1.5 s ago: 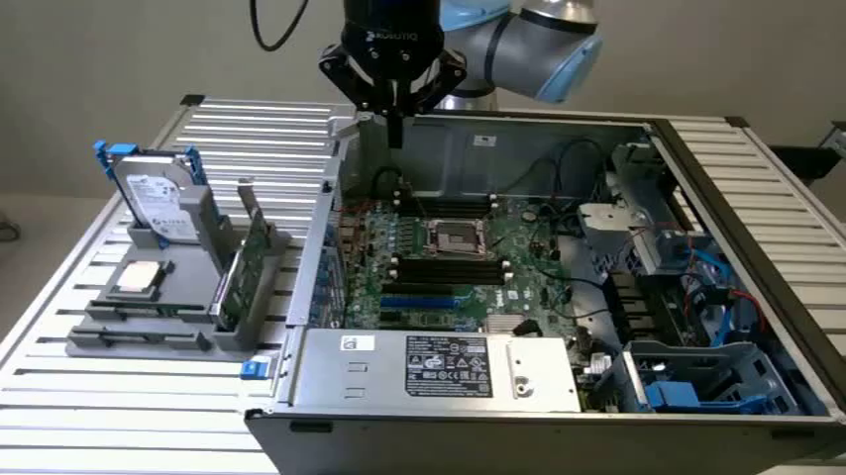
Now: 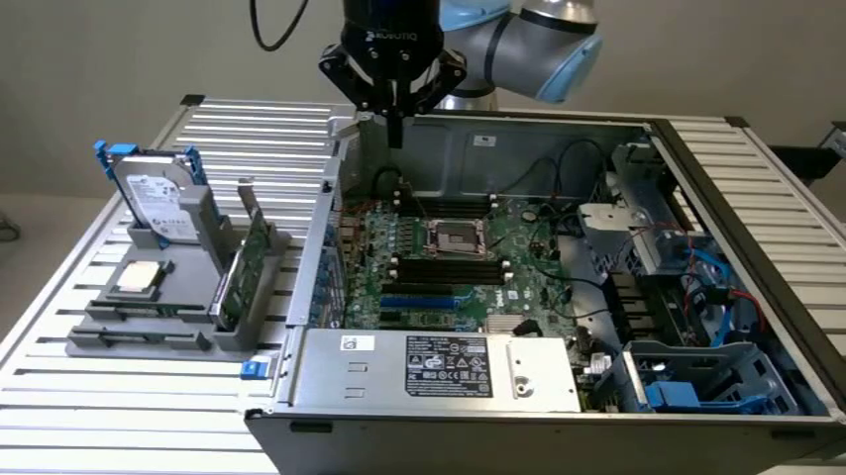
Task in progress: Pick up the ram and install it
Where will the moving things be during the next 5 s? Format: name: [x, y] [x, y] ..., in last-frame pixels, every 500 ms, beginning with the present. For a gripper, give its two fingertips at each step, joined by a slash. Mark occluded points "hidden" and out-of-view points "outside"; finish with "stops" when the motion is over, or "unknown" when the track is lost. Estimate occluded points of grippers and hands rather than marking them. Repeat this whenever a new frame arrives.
gripper: [395, 141]/[394, 141] [375, 141]/[374, 141] [352, 141]/[351, 141] [329, 140]/[329, 140] [305, 140]/[305, 139] [282, 139]/[282, 139] [260, 139]/[259, 139] [237, 140]/[237, 140] [215, 142]/[215, 142] [193, 144]/[192, 144] [171, 146]/[170, 146]

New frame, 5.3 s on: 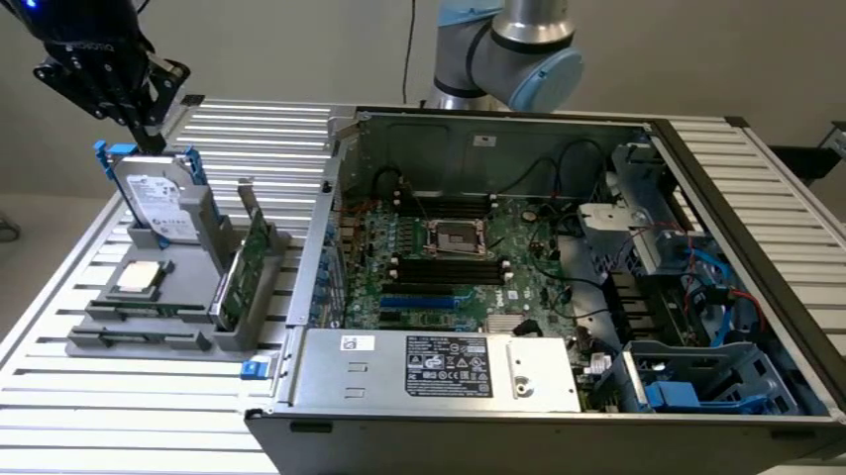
gripper: [157, 149]/[157, 149] [143, 151]/[143, 151] [134, 155]/[134, 155] [128, 158]/[128, 158] [119, 165]/[119, 165] [106, 175]/[105, 175] [93, 186]/[93, 186] stops

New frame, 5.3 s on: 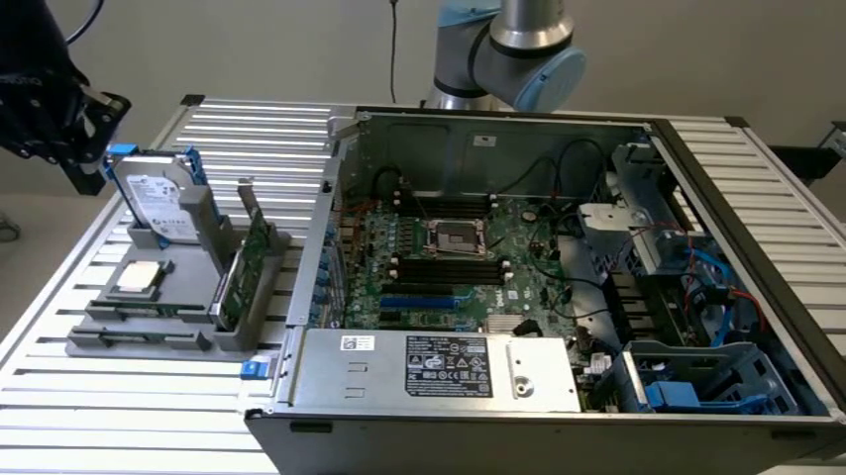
gripper: [93, 188]/[92, 188] [93, 190]/[93, 190] [94, 192]/[94, 192] [95, 194]/[95, 194] [97, 197]/[96, 197] [98, 199]/[98, 199] [99, 201]/[98, 201] [99, 201]/[98, 202] [101, 204]/[100, 204] stops

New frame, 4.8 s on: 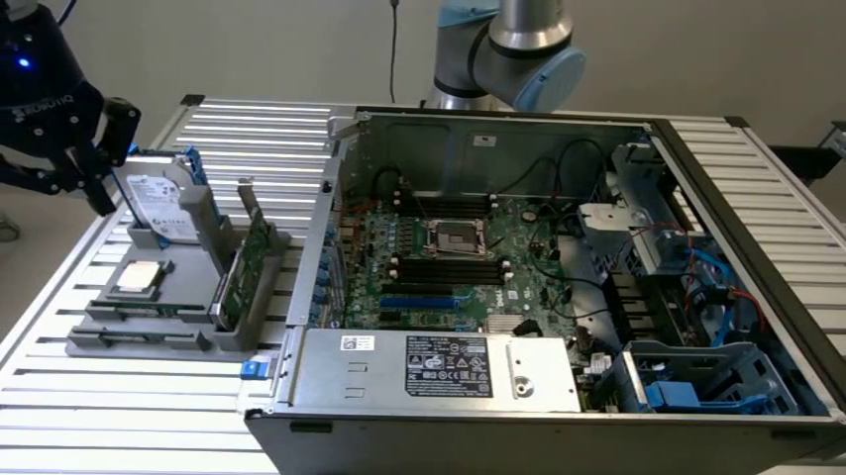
gripper: [103, 209]/[103, 209] [104, 210]/[104, 210] [105, 210]/[104, 211] [106, 211]/[105, 211] [106, 211]/[106, 212] [107, 212]/[106, 212] [107, 212]/[107, 213] [107, 212]/[105, 214] [114, 208]/[97, 226] [115, 221]/[93, 244] [113, 236]/[91, 261]

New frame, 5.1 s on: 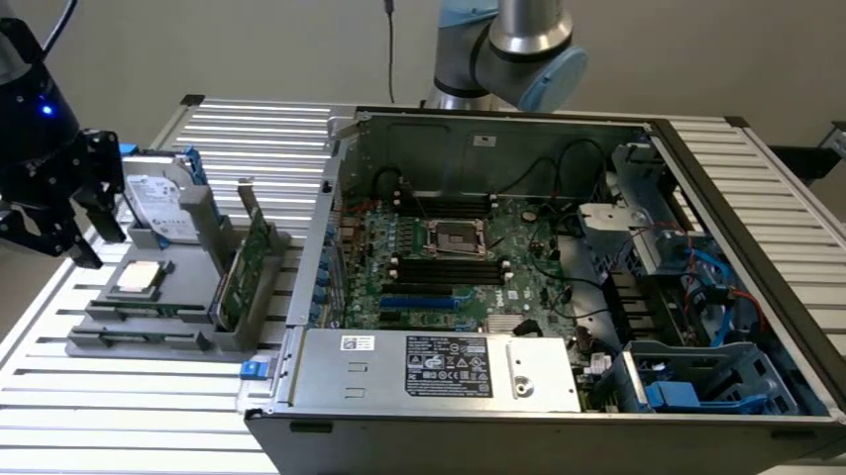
gripper: [113, 239]/[91, 264] [114, 251]/[92, 276] [115, 262]/[94, 288] [116, 271]/[96, 298] [119, 280]/[99, 307] [121, 289]/[102, 316] [123, 297]/[105, 324] [126, 304]/[108, 331] [130, 308]/[113, 335] [135, 309]/[119, 335] [139, 311]/[124, 337]

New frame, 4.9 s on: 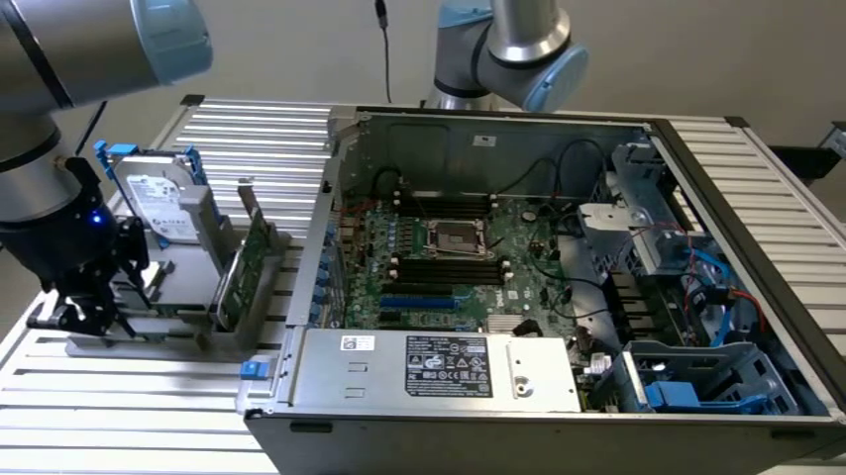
gripper: [139, 310]/[124, 336] [141, 314]/[126, 340] [141, 319]/[127, 344] [142, 322]/[128, 347] [144, 323]/[131, 349] [146, 324]/[134, 349] [147, 324]/[134, 349] [147, 324]/[135, 349] [148, 324]/[136, 349] [147, 327]/[138, 346] [145, 330]/[139, 343]

